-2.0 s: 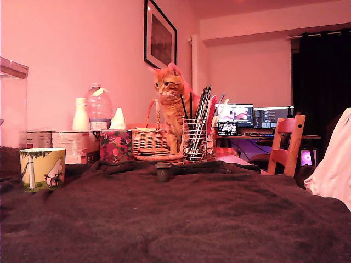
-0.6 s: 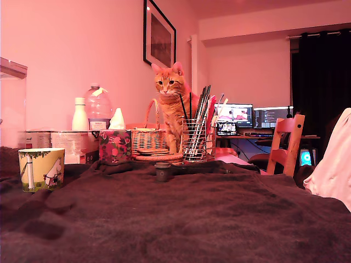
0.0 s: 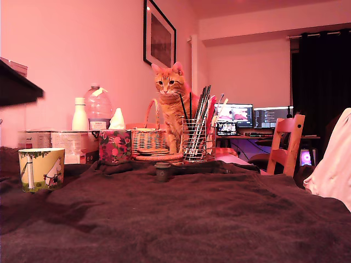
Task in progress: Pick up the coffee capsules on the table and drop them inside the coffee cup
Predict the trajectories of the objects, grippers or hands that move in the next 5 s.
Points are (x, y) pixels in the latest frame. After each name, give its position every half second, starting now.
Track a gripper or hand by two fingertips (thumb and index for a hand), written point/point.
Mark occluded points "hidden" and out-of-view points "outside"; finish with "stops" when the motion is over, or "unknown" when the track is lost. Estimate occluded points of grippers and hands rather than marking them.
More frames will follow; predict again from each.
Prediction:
gripper: (34, 96)/(39, 92) (37, 121)/(64, 109) (49, 133)/(77, 124) (72, 147)/(99, 141) (91, 161)/(116, 157) (113, 166)/(136, 165) (125, 163)/(145, 163) (131, 160)/(150, 161) (142, 166)/(159, 166) (144, 165)/(162, 165) (147, 174)/(164, 175)

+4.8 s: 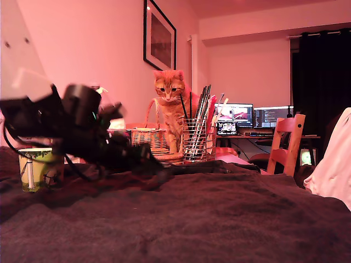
dark coffee capsule: (163, 172) (163, 172) (163, 172) (163, 172) (163, 172) (165, 173) (165, 169) (164, 144) (154, 138) (120, 126) (85, 115)
gripper: (146, 166)/(163, 167) (148, 173)/(165, 172) (157, 173)/(174, 171) (157, 179)/(175, 178) (160, 179)/(170, 179) (167, 179)/(174, 179) (166, 182)/(173, 181) (165, 154)/(171, 153) (156, 146)/(163, 145) (134, 122)/(141, 121) (90, 118)/(98, 117)

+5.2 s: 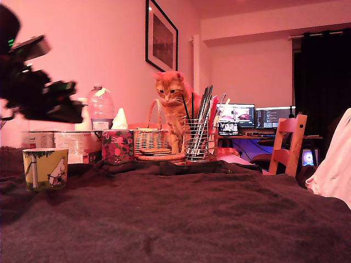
dark coffee capsule: (75, 111) (53, 115) (40, 122) (38, 126) (38, 128) (38, 134) hidden hidden hidden hidden hidden
gripper: (78, 119)/(85, 118) (45, 127)/(53, 125) (37, 130)/(46, 129) (29, 138)/(38, 137) (33, 136)/(43, 134) (31, 144)/(41, 142) (26, 145)/(46, 142) (37, 143)/(49, 140) (48, 130)/(48, 130) (74, 88)/(74, 88) (66, 91)/(66, 91)

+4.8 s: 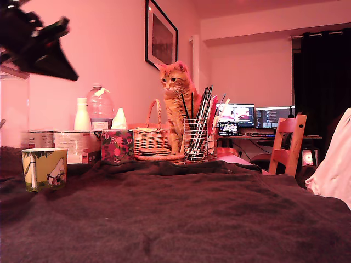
white coffee capsule: hidden hidden (316, 229) (294, 233) stops
human hand: outside outside (314, 233)/(308, 205) (287, 242)/(295, 225) outside outside outside outside outside outside outside
gripper: (74, 78)/(74, 78) (53, 95)/(53, 95) (32, 92)/(32, 92) outside outside (25, 45)/(25, 45) (78, 56)/(78, 56) (112, 73)/(112, 73) (147, 88)/(147, 88) (147, 100)/(150, 96) (169, 124)/(186, 111)

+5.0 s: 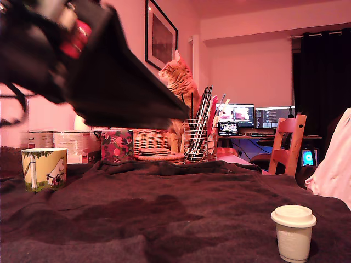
white coffee capsule: (293, 233) (293, 233) (293, 233) (293, 233) (293, 233) (293, 233) (293, 233) (293, 233) (293, 233) (293, 233) (311, 231)
gripper: (169, 124)/(186, 111) (203, 147)/(225, 141) (224, 163)/(252, 160) (231, 166)/(263, 165) (229, 174)/(264, 173) (229, 195)/(267, 196) (246, 207)/(288, 209) (262, 216)/(307, 220) (272, 223)/(319, 227) (279, 235)/(327, 242) (282, 238)/(321, 245)

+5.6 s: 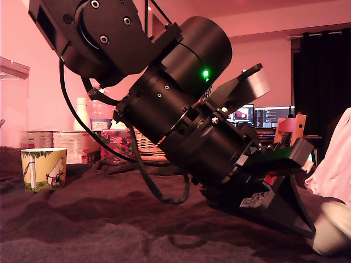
white coffee capsule: (332, 228) (337, 238) (341, 247) (341, 247) (341, 247) (341, 247) (343, 245) (343, 243) (334, 223) (321, 190) (308, 157)
gripper: (295, 231)/(314, 234) (301, 240)/(336, 256) (297, 229)/outside (334, 219)/outside outside (344, 215)/outside (349, 214)/outside outside outside (340, 229)/(345, 248) (297, 167)/(308, 175)

